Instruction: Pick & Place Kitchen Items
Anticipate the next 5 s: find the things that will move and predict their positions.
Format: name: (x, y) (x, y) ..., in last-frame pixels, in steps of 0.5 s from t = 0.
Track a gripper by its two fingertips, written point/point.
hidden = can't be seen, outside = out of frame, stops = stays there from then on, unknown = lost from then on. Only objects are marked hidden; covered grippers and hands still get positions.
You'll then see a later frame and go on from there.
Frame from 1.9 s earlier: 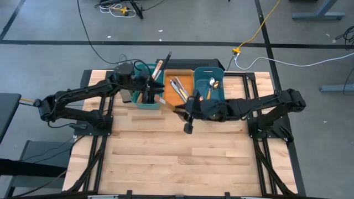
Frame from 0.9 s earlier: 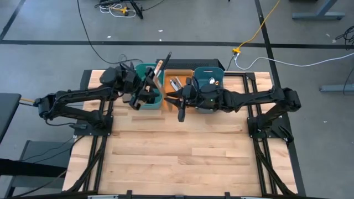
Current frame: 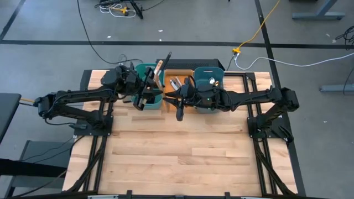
wooden spatula with label: (163, 95) (155, 87) (150, 81) (148, 80) (147, 78) (145, 78) (145, 79) stops
robot's left gripper: (165, 88)/(163, 92) (165, 81)/(164, 85) (164, 75)/(164, 78) (154, 68)/(155, 70) (148, 69)/(150, 71) (147, 72)/(149, 74) (147, 73)/(152, 79) (152, 78)/(155, 86) (145, 86)/(146, 95) (131, 92)/(132, 102) (132, 97)/(132, 106)
robot's right gripper: (163, 97)/(164, 94) (164, 96)/(165, 93) (167, 98)/(169, 93) (169, 98)/(170, 96) (170, 102)/(171, 100) (172, 108)/(173, 106) (172, 109)/(173, 107) (172, 109)/(173, 107) (175, 109)/(175, 107) (192, 108)/(192, 106) (205, 107)/(205, 105)

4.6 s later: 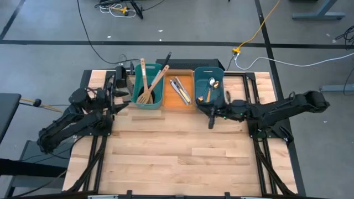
robot's left gripper: (130, 93)/(130, 103) (133, 97)/(134, 106) (139, 102)/(139, 110) (140, 108)/(140, 117) (140, 109)/(141, 118) stops
robot's right gripper: (195, 107)/(196, 105) (206, 105)/(207, 104) (210, 108)/(211, 107) (210, 112)/(210, 111) (209, 115)/(210, 114) (214, 107)/(214, 106) (218, 111)/(218, 110) (221, 107)/(222, 106) stops

